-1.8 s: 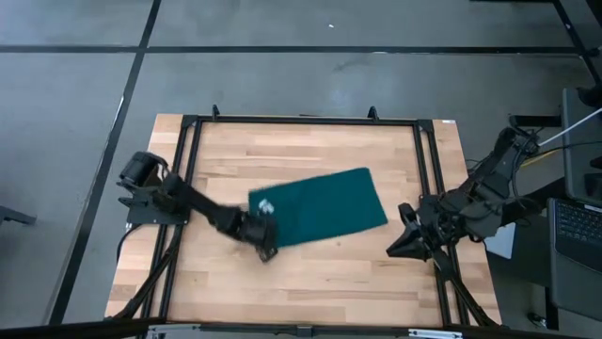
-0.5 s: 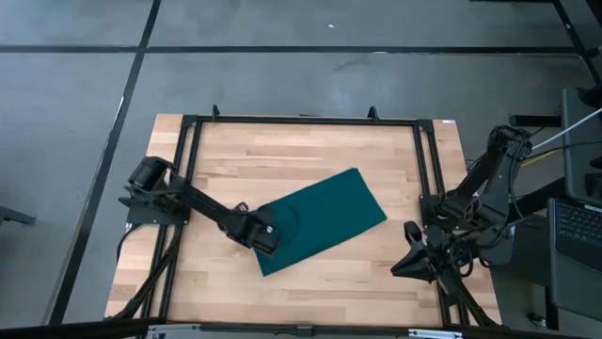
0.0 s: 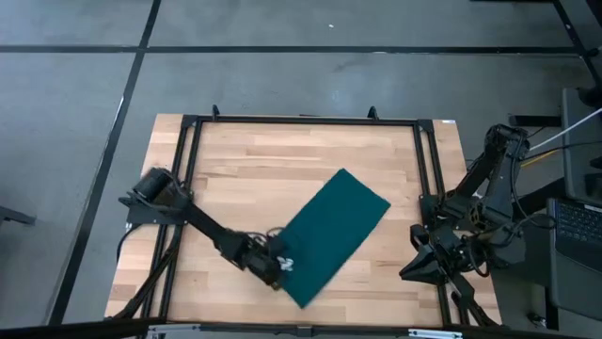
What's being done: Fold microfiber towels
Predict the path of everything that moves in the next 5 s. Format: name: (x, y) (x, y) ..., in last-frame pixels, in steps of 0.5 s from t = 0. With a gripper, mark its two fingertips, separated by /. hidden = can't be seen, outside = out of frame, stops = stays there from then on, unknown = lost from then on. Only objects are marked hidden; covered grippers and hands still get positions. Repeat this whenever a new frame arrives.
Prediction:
teal microfiber towel: (323, 235) (337, 241) (337, 241) (336, 241) (319, 228) (309, 219) (309, 219) (309, 219) (307, 221) stops
robot's left gripper: (280, 265)/(280, 265) (346, 233)/(346, 233) (340, 181)/(340, 181) (335, 196)/(335, 196) (308, 189)/(308, 189) (296, 207)/(296, 207) (282, 275)/(282, 275) (291, 279)/(291, 279) (283, 275)/(283, 275) (285, 284)/(285, 285) (281, 286)/(280, 291)
robot's right gripper: (402, 278)/(400, 275) (403, 273)/(402, 270) (400, 261)/(398, 258) (401, 258)/(400, 255) (405, 261)/(404, 258) (391, 264)/(390, 261) (382, 284)/(381, 283) (359, 300)/(358, 298) (352, 289)/(352, 288) (348, 284)/(347, 283) (347, 290)/(343, 279)

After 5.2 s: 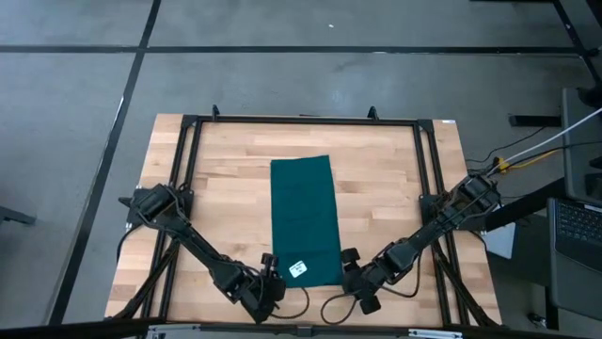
teal microfiber towel: (305, 223) (303, 224) (302, 224) (302, 224) (302, 224) (303, 227) (307, 233) (310, 235) (310, 225) (311, 215) (311, 206)
robot's left gripper: (282, 284)/(281, 289) (278, 289)/(277, 295) (274, 296)/(273, 302) (271, 288)/(270, 293) (274, 285)/(272, 290) (273, 279)/(272, 284) (273, 269)/(273, 269) (293, 280)/(293, 280) (288, 229)/(288, 229) (291, 194)/(291, 194) (289, 186)/(289, 186)
robot's right gripper: (346, 292)/(342, 282) (341, 288)/(338, 281) (335, 290)/(333, 283) (334, 286)/(333, 284) (333, 285)/(333, 285) (332, 286)/(332, 286) (331, 281)/(331, 281) (338, 288)/(338, 288) (339, 243)/(339, 243) (343, 199)/(343, 199) (338, 192)/(338, 192)

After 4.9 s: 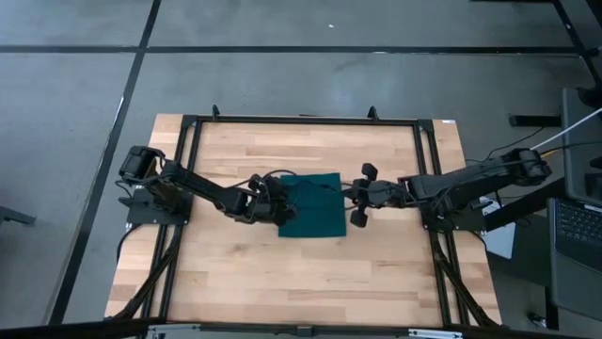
robot's left gripper: (289, 187)/(289, 187) (286, 180)/(288, 181) (283, 209)/(284, 211) (279, 237)/(279, 239) (284, 230)/(282, 239) (285, 235)/(283, 243) (286, 232)/(284, 240) (280, 230)/(279, 238) (277, 225)/(277, 230) (285, 235)/(285, 235) (289, 214)/(289, 214)
robot's right gripper: (341, 193)/(341, 193) (334, 193)/(335, 189) (340, 230)/(340, 224) (343, 241)/(342, 234) (342, 245)/(341, 232) (342, 241)/(342, 230) (338, 242)/(338, 231) (338, 239)/(338, 232) (338, 236)/(338, 232) (341, 243)/(341, 243) (346, 226)/(346, 226)

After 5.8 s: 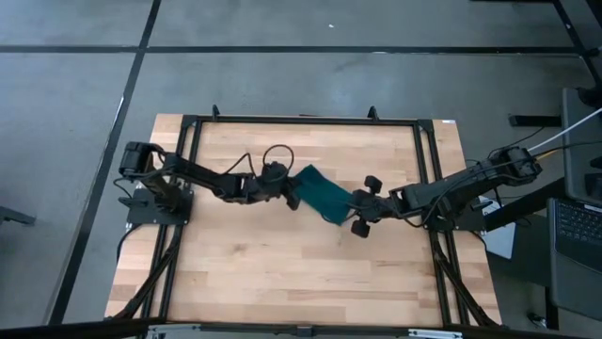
teal microfiber towel: (324, 195) (324, 192) (325, 188) (325, 186) (324, 184) stops
robot's left gripper: (301, 182)/(302, 182) (307, 159)/(309, 160) (306, 171)/(306, 171) (309, 182)/(309, 182) (311, 166)/(311, 166) (306, 169)/(306, 169) (311, 144)/(311, 144) (289, 159)/(289, 159) (258, 151)/(258, 151) (240, 154)/(240, 154) (245, 160)/(245, 160)
robot's right gripper: (348, 205)/(348, 205) (353, 199)/(353, 199) (346, 189)/(347, 187) (347, 188)/(349, 186) (346, 187)/(346, 187) (339, 188)/(339, 188) (336, 190)/(337, 189) (362, 200)/(362, 199) (386, 195)/(386, 193) (384, 196)/(384, 194) (382, 191)/(383, 189)

